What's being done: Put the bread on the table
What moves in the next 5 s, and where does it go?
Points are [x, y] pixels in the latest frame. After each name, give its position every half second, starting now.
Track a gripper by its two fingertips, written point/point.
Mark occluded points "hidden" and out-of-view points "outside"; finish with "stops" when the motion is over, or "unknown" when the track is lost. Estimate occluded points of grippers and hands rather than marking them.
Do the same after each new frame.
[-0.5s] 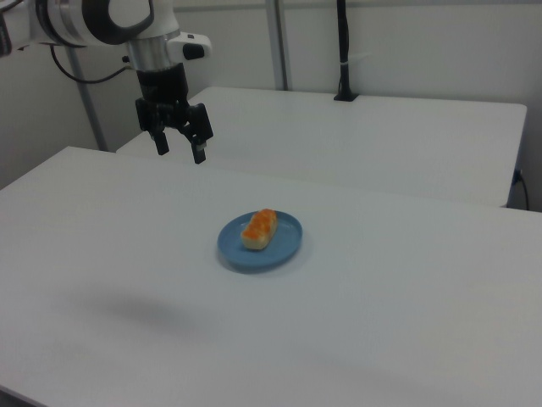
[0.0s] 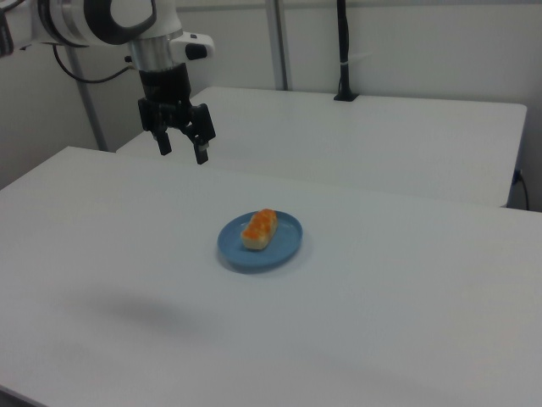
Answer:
orange-topped bread: [259, 229] [259, 229] [259, 229] [259, 229] [259, 229] [259, 229] [258, 228] [233, 225] [194, 220] [162, 217] [164, 223]
black robot gripper: [166, 153]/[202, 163] [172, 155]/[208, 164] [178, 156]/[214, 165] [197, 175]/[232, 183] [227, 208]/[260, 216] [239, 222]/[268, 229] [243, 227]/[266, 233] [221, 226]/[241, 232] [182, 220]/[202, 227] [150, 215]/[171, 221] [148, 207]/[177, 209]

